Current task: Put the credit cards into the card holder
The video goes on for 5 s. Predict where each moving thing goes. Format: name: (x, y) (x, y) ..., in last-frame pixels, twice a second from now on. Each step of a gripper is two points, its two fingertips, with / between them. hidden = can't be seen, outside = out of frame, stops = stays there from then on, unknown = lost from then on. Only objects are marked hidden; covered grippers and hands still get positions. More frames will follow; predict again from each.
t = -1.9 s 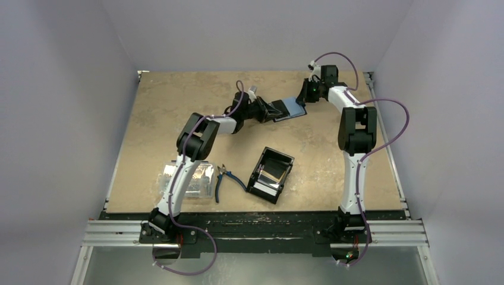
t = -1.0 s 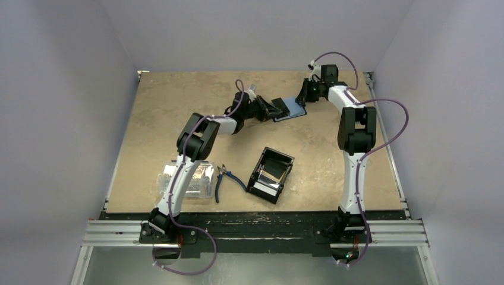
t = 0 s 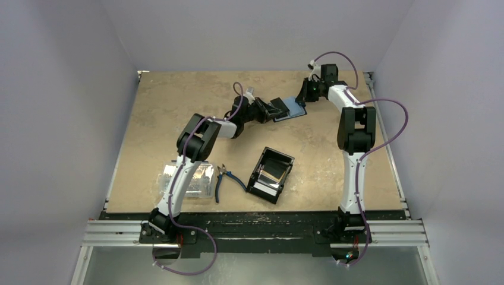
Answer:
black credit card: (279, 107) (279, 108) (278, 109) (278, 109) (279, 110) (279, 110) (279, 109) (279, 108) (275, 113) (271, 114) (270, 114)
robot's left gripper: (281, 112)/(281, 111) (280, 113)/(281, 112) (280, 113)/(281, 113) (281, 114)/(282, 114) (282, 115)/(282, 114) (281, 115)/(281, 115) (282, 112)/(282, 111) (281, 115)/(281, 115) (275, 119)/(276, 118) (271, 121)/(271, 120) (269, 120)/(270, 119)
robot's right gripper: (296, 101)/(296, 101) (296, 101)/(296, 101) (296, 101)/(296, 101) (296, 101)/(296, 101) (296, 101)/(296, 101) (296, 101)/(296, 101) (295, 101)/(296, 101) (295, 101)/(295, 101) (292, 107)/(292, 107) (290, 105)/(295, 107) (285, 110)/(299, 109)

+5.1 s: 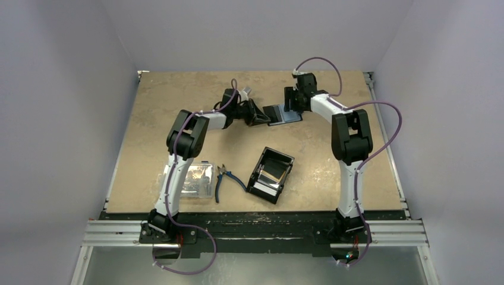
black credit card: (270, 114) (272, 114) (275, 115) (274, 108) (274, 104) (277, 103) (277, 108) (275, 107) (276, 108) (277, 110) (278, 112)
robot's left gripper: (270, 120)/(270, 120) (278, 117)/(278, 116) (275, 121)/(276, 120) (274, 113)/(274, 112) (275, 109)/(275, 108) (277, 110)/(277, 109) (278, 115)/(278, 114) (275, 113)/(276, 113) (277, 114)/(277, 113) (279, 116)/(280, 116) (280, 119)/(280, 118)

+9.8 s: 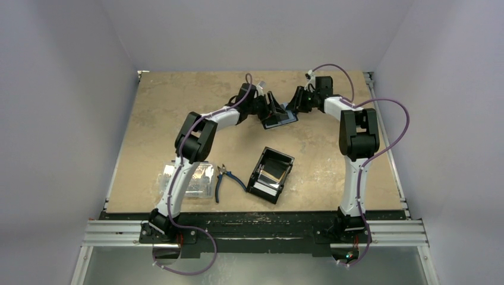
robot's left gripper: (278, 119)/(286, 114) (277, 117)/(287, 114) (274, 117)/(287, 117) (272, 117)/(287, 116) (272, 117)/(287, 121) (266, 114)/(279, 110) (282, 112)/(296, 112) (268, 111)/(284, 111) (273, 112)/(287, 111) (272, 113)/(287, 114) (274, 109)/(278, 109)

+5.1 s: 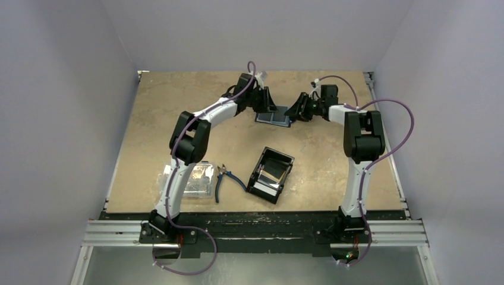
robot's left gripper: (274, 110)/(277, 110) (272, 115)/(273, 114) (271, 115)/(272, 115) (271, 115)/(272, 115) (264, 117)/(267, 115) (240, 113)/(245, 111) (245, 120)/(255, 118) (235, 126)/(246, 128) (222, 119)/(233, 120) stops
robot's right gripper: (286, 113)/(290, 116) (285, 113)/(290, 116) (286, 109)/(292, 112) (275, 109)/(281, 112) (267, 110)/(273, 113) (262, 109)/(268, 112) (276, 114)/(287, 114) (259, 186)/(266, 167) (267, 200)/(266, 180) (266, 202)/(266, 186) (265, 203)/(264, 189)

